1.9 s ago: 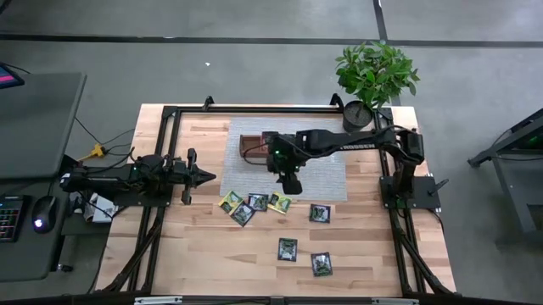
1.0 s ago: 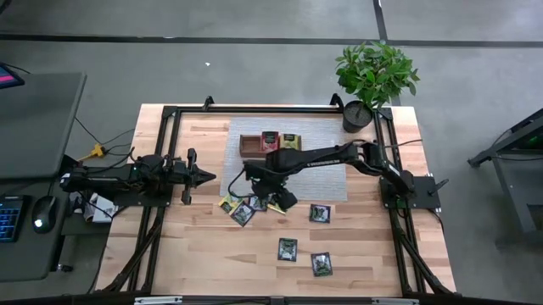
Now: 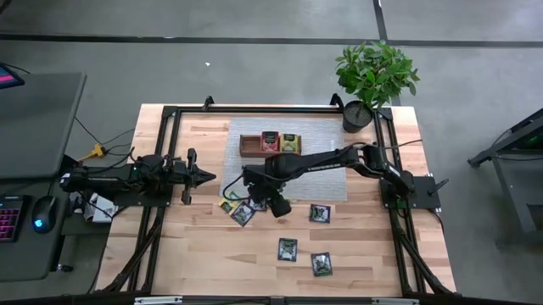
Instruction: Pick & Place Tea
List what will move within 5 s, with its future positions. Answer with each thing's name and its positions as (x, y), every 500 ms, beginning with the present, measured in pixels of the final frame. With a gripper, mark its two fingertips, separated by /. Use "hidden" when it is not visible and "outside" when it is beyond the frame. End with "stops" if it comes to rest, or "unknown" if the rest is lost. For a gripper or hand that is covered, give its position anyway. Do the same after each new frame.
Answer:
yellow tea packet: hidden hidden (277, 203) (277, 204) (277, 205) (276, 205) (276, 207) (274, 199) (270, 189) (267, 184) (266, 185)
robot's right gripper: (269, 204)/(264, 195) (278, 208)/(274, 199) (278, 205)/(271, 195) (277, 205)/(269, 197) (276, 206)/(271, 198) (275, 201)/(273, 196) (274, 199)/(274, 199) (274, 194)/(274, 194) (278, 164)/(278, 164) (267, 172)/(267, 170) (268, 179)/(263, 169)

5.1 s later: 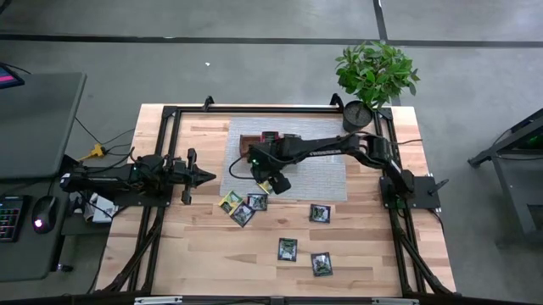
robot's right gripper: (268, 179)/(262, 168) (264, 180)/(259, 170) (265, 185)/(260, 175) (267, 185)/(264, 177) (265, 181)/(265, 181) (261, 176)/(261, 176) (261, 160)/(261, 160) (276, 148)/(276, 148) (283, 136)/(283, 136) (284, 142)/(284, 142) (289, 139)/(289, 139)

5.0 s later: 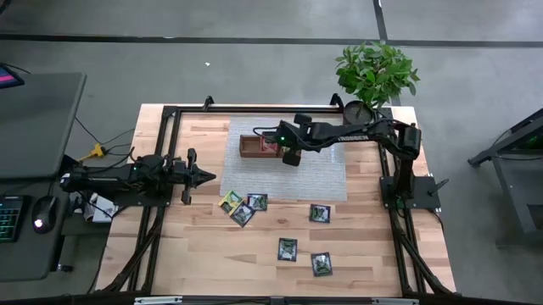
robot's right gripper: (289, 139)/(289, 139) (287, 134)/(287, 134) (287, 135)/(287, 135) (288, 136)/(288, 136) (287, 137)/(287, 137) (286, 142)/(287, 138) (285, 144)/(288, 135) (289, 146)/(293, 136) (310, 181)/(312, 170) (316, 200)/(319, 189) (321, 209)/(324, 198)

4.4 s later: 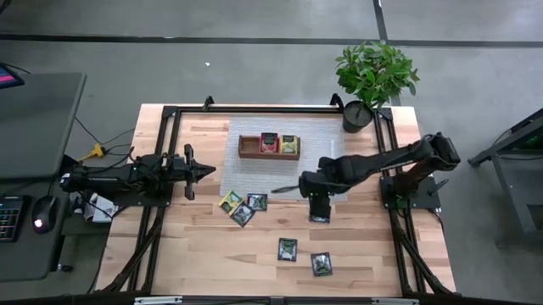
robot's left gripper: (216, 169)/(216, 169) (216, 169)/(216, 169) (216, 167)/(216, 178) (216, 168)/(215, 180) (217, 162)/(217, 173) (227, 164)/(228, 175) (254, 178)/(253, 190) (278, 193)/(278, 202) (289, 203)/(292, 208) (297, 204)/(302, 207) (303, 210)/(308, 212)
robot's right gripper: (314, 197)/(317, 186) (321, 207)/(323, 196) (332, 202)/(337, 192) (332, 211)/(340, 207) (334, 208)/(337, 206) (334, 211)/(334, 211) (331, 216)/(331, 215) (335, 216)/(335, 216) (334, 216)/(334, 216) (331, 215)/(331, 215) (326, 212)/(326, 212)

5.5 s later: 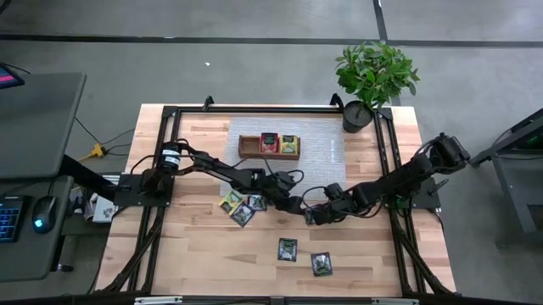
black tea packet: (314, 214) (314, 215) (314, 215) (313, 216) (313, 216) (313, 216) (313, 216) (310, 217) (303, 214) (300, 212) (300, 210)
robot's right gripper: (324, 209)/(324, 209) (322, 206)/(322, 206) (320, 206)/(320, 206) (321, 208)/(321, 208) (320, 210)/(320, 210) (319, 212)/(319, 212) (320, 214)/(320, 214) (317, 220)/(317, 220) (309, 218)/(309, 218) (305, 215)/(305, 215) (305, 215)/(305, 215)

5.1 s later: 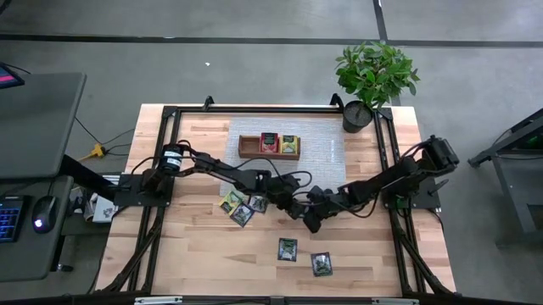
black tea packet: (300, 210) (300, 209) (264, 165) (249, 141) (249, 141) (249, 142) stops
robot's left gripper: (300, 211)/(300, 211) (298, 209)/(298, 209) (261, 165)/(261, 165) (242, 133)/(242, 133) (243, 132)/(243, 132) (246, 132)/(246, 132) (249, 134)/(249, 134) (249, 134)/(249, 134) (248, 139)/(247, 139) (250, 139)/(249, 140) (250, 130)/(248, 139)
robot's right gripper: (304, 215)/(304, 215) (320, 204)/(320, 204) (327, 191)/(327, 191) (326, 188)/(326, 188) stops

